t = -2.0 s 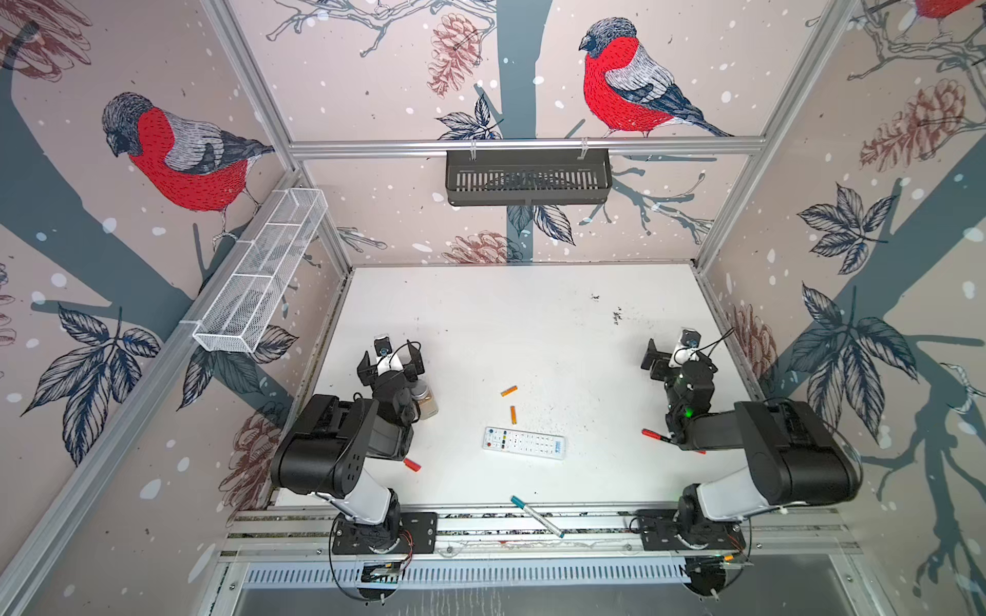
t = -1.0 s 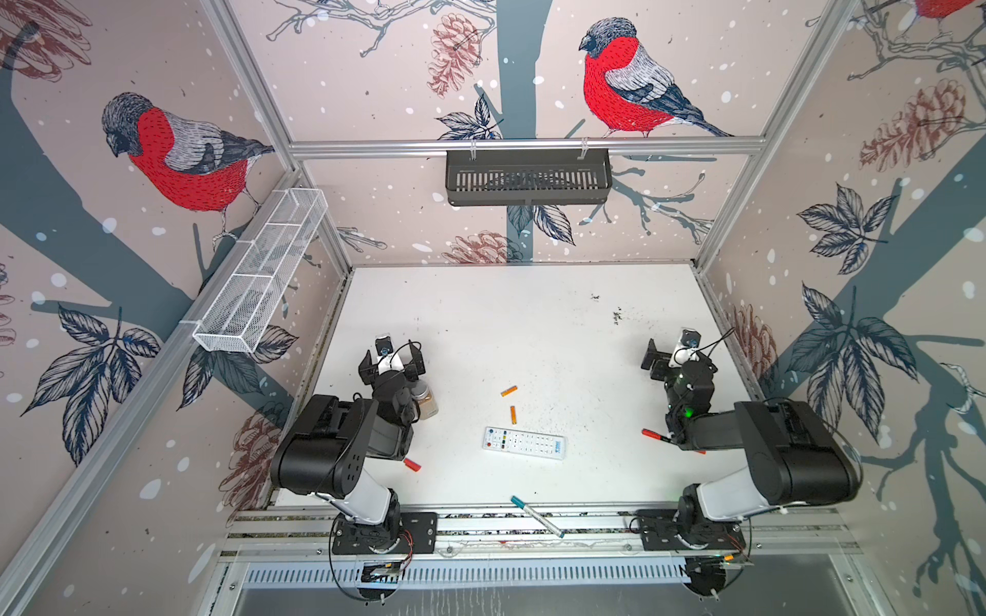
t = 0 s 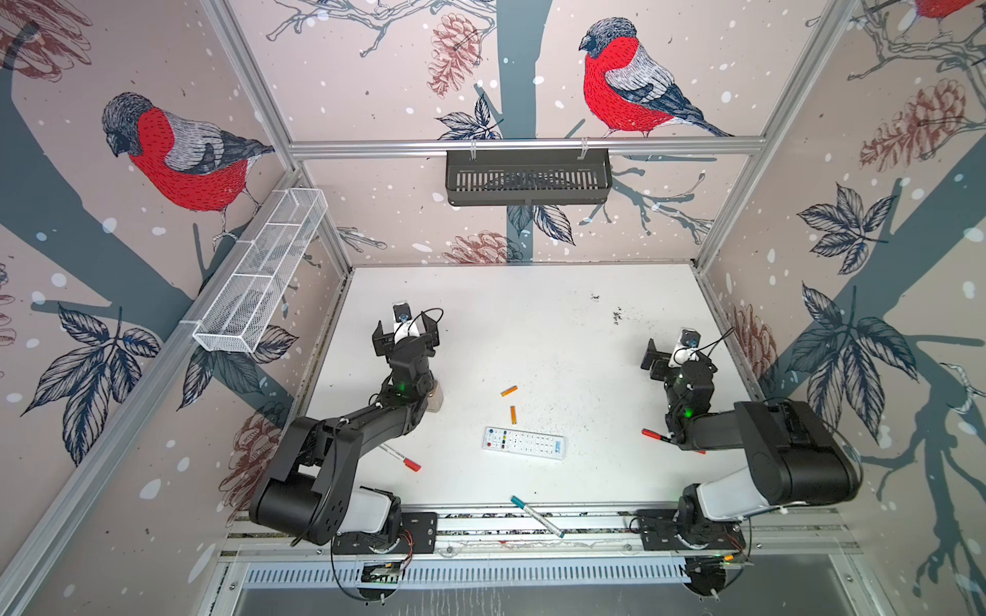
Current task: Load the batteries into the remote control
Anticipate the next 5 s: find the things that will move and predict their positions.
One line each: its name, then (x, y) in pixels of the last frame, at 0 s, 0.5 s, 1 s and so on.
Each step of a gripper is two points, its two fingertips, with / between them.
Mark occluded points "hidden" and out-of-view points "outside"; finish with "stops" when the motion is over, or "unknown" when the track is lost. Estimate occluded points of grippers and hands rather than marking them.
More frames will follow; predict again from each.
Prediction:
white remote control: (524, 442) (524, 442) (524, 442) (524, 442) (524, 442) (520, 446) (520, 443) (533, 404) (530, 374) (520, 372) (510, 370)
robot's left gripper: (380, 322)/(420, 313) (401, 326)/(441, 315) (439, 371)/(477, 369) (452, 390)/(488, 390) (453, 390)/(489, 390) (449, 389)/(485, 388) (449, 388)/(485, 388) (476, 385)/(506, 390) (506, 378)/(526, 381) (517, 371)/(530, 373) (516, 365)/(521, 365)
robot's right gripper: (650, 341)/(689, 348) (650, 342)/(689, 348) (608, 316)/(648, 312) (520, 426)/(542, 392) (522, 461)/(540, 424) (520, 462)/(533, 435) (521, 461)/(531, 442) (534, 409)/(549, 397) (524, 393)/(539, 382) (516, 393)/(531, 381) (505, 390)/(521, 378)

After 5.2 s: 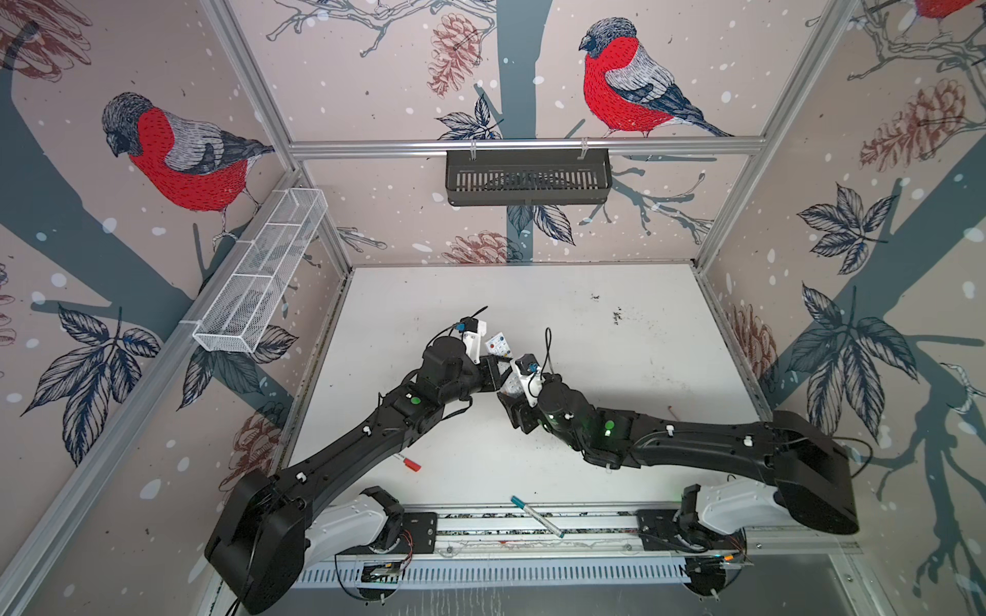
white remote control: (507, 370) (488, 367) (487, 369) (502, 363) (517, 359) (526, 365) (526, 375) (521, 382) (519, 382) (521, 383) (529, 394)
robot's left gripper: (510, 362)/(515, 362) (487, 360)/(493, 358) (489, 361)/(495, 358) (481, 355)/(510, 352) (502, 348)/(525, 361) (518, 352)/(531, 370) (527, 358)/(534, 376) (528, 370)/(530, 377) (524, 368)/(527, 372) (521, 367)/(526, 369) (528, 378)/(532, 379)
robot's right gripper: (497, 396)/(521, 378) (492, 389)/(515, 381) (496, 389)/(512, 384) (508, 387)/(518, 383) (524, 389)/(530, 382) (539, 397)/(543, 391) (536, 411)/(537, 405) (536, 416)/(534, 409) (540, 412)/(541, 397) (554, 385)/(580, 379) (563, 391)/(593, 393)

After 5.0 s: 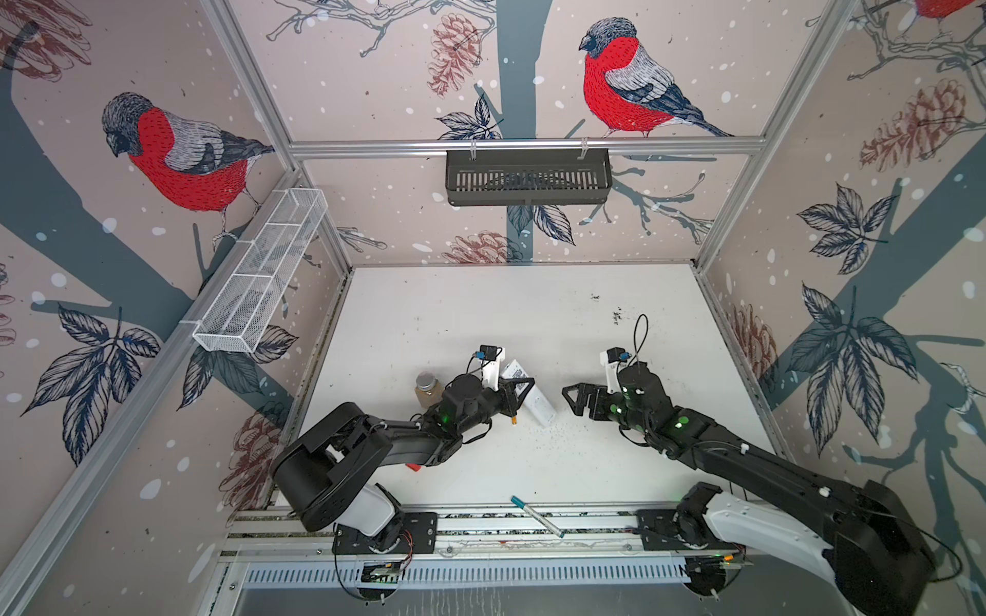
white remote control: (530, 394) (532, 397) (529, 395) (522, 391) (510, 385) (508, 383) (513, 386) (519, 390) stops
robot's left gripper: (529, 380)/(534, 381) (528, 383)/(533, 384) (527, 382)/(532, 383) (523, 381)/(528, 382) (512, 376)/(518, 376) (509, 374)/(515, 374) (515, 376)/(521, 376) (519, 378)/(525, 379) stops
robot's right gripper: (563, 391)/(592, 394) (548, 402)/(578, 406) (539, 401)/(570, 405) (533, 398)/(564, 402) (525, 391)/(557, 398) (523, 389)/(558, 393) (529, 390)/(564, 394) (534, 393)/(569, 396) (537, 393)/(573, 394) (534, 389)/(570, 387) (543, 404)/(571, 389)

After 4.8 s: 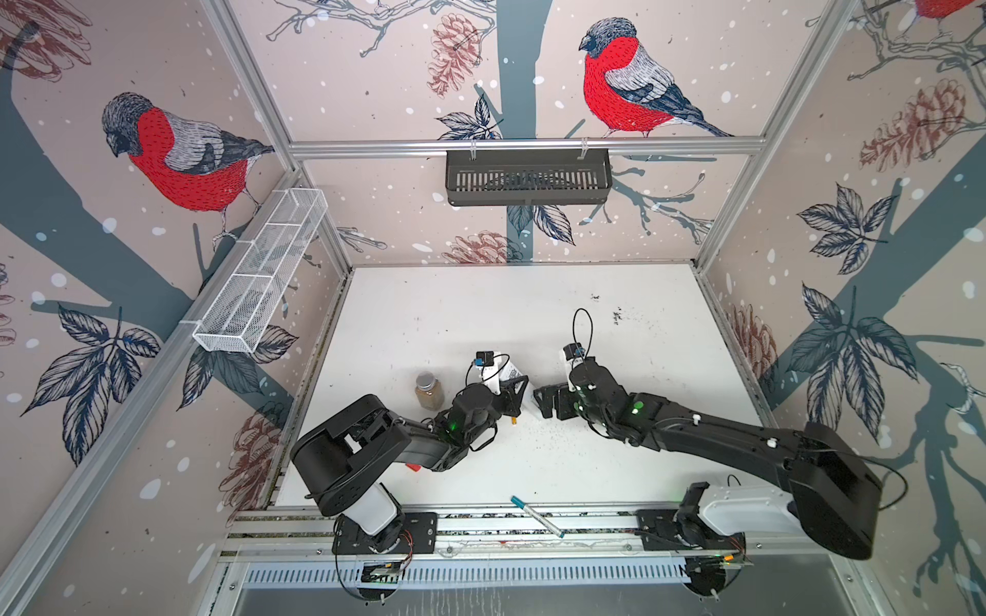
white remote control: (522, 391) (530, 396) (534, 397) (535, 398) (534, 399) (527, 396) (505, 378) (488, 381) (471, 383) (460, 386) (460, 386)
robot's left gripper: (521, 379)/(527, 379) (529, 383)/(534, 385) (535, 386)/(540, 387) (534, 387)/(540, 388) (534, 387)/(540, 388) (529, 387)/(534, 389) (503, 360)/(509, 362) (482, 363)/(489, 366) (464, 367)/(472, 369) (457, 369)/(465, 371) (455, 368)/(463, 370)
robot's right gripper: (535, 393)/(568, 386) (548, 408)/(569, 390) (541, 418)/(557, 399) (540, 413)/(550, 402) (542, 408)/(548, 401) (564, 389)/(572, 385) (573, 391)/(582, 389) (558, 392)/(578, 386) (525, 404)/(547, 391) (507, 405)/(521, 384) (502, 392)/(507, 379)

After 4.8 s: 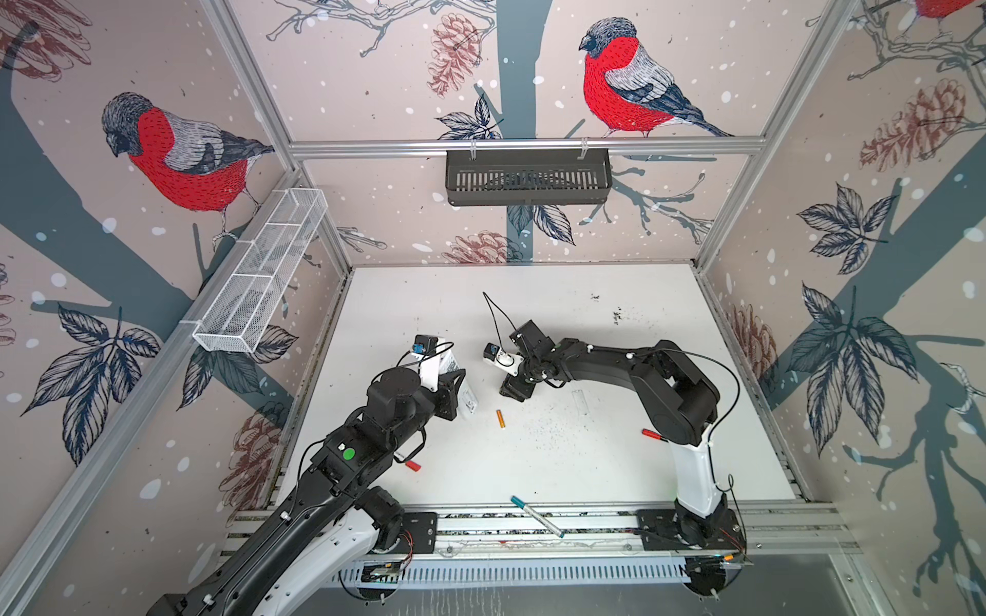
white remote control: (459, 387) (463, 385) (471, 385) (472, 385) (477, 387) (499, 391) (506, 394) (508, 393) (510, 391) (507, 389) (503, 386)
orange battery: hidden (505, 387) (507, 387) (508, 388) (517, 395) (531, 411) (535, 414) (532, 414) (526, 414) (522, 409) (519, 404)
robot's left gripper: (456, 369)/(464, 371) (456, 369)/(463, 371) (468, 371)/(476, 373) (471, 370)/(478, 372) (472, 372)/(480, 373) (498, 376)/(504, 377) (506, 377)/(512, 379) (509, 379)/(515, 380) (510, 377)/(515, 378) (510, 374)/(514, 375) (504, 372)/(509, 373)
robot's right gripper: (503, 396)/(512, 376) (508, 392)/(512, 383) (524, 401)/(526, 398) (509, 397)/(514, 387) (518, 402)/(520, 399) (536, 422)/(541, 420) (538, 427)/(543, 424) (547, 438)/(551, 435) (532, 425)/(534, 422) (525, 416)/(528, 414) (523, 414)/(526, 412)

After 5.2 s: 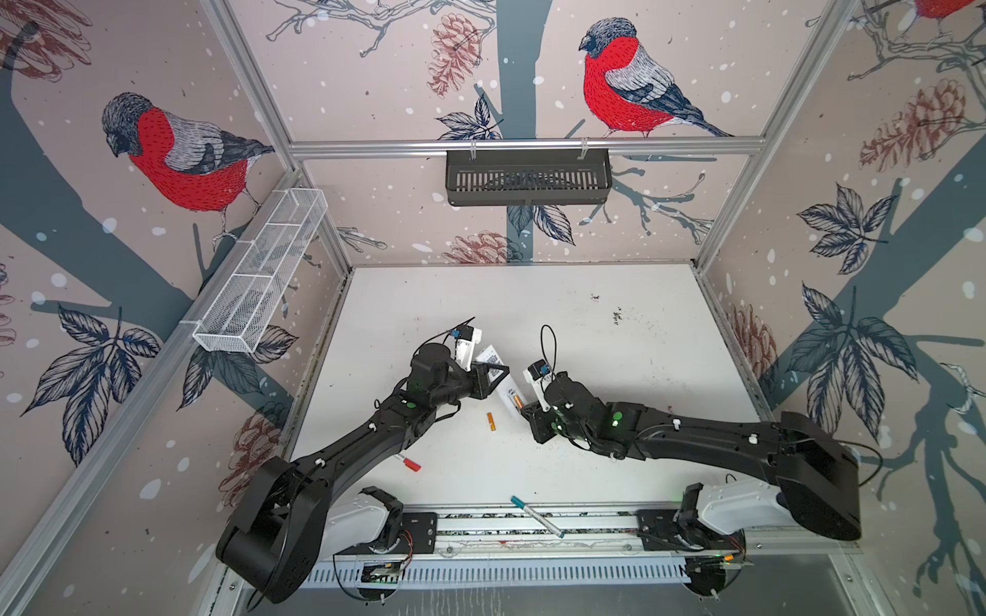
robot's left gripper: (504, 370)/(509, 370) (500, 368)/(505, 368) (497, 371)/(500, 370) (496, 370)/(499, 369) (494, 370)/(497, 369) (493, 369)/(497, 368) (492, 369)/(495, 368) (490, 369)/(493, 368) (486, 368)/(490, 367) (489, 370)/(492, 369) (494, 383)/(497, 382)
robot's right gripper: (522, 411)/(525, 409) (519, 403)/(524, 401) (509, 406)/(514, 402) (507, 404)/(513, 400) (510, 407)/(515, 404) (511, 405)/(514, 402) (509, 400)/(513, 397) (508, 398)/(511, 395) (505, 394)/(508, 390) (509, 397)/(512, 393) (518, 394)/(527, 384)

